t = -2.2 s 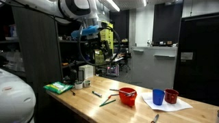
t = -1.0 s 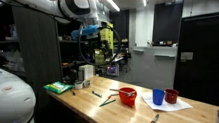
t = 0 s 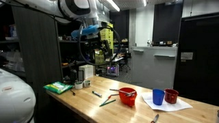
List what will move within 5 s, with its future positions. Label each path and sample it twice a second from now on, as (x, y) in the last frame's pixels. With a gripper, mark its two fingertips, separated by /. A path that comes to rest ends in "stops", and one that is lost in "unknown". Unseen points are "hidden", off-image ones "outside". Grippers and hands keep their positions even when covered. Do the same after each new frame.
gripper: (106, 60)/(93, 61) (106, 62)/(94, 62) (113, 71)/(100, 69) (115, 72)/(102, 70) (116, 74)/(103, 73) (121, 80)/(108, 77) (127, 85)/(114, 81) (137, 90)/(122, 86) (143, 94)/(127, 89) (143, 94)/(127, 89) (147, 99)/(130, 93)

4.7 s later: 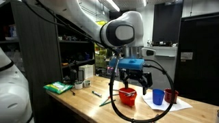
gripper: (144, 95)/(128, 90) (148, 102)/(131, 96) (148, 108)/(131, 101) (155, 115)/(137, 108) (157, 120)/(139, 113) outside/(140, 115) outside/(139, 116) outside/(139, 116) outside/(138, 119) outside outside

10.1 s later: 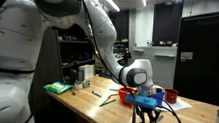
gripper: outside outside outside outside outside outside outside outside/(139, 122) outside/(140, 122) outside/(140, 121) outside

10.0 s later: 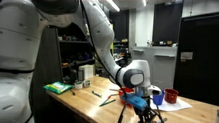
black-handled scissors: (153, 122) (153, 122) (154, 122) (154, 122) (153, 122) (152, 122) (152, 122) (153, 121) (154, 121) (158, 120) (159, 120)
gripper: outside outside outside outside outside outside/(140, 121) outside/(140, 121) outside/(140, 121) outside/(141, 120) outside/(147, 121) outside

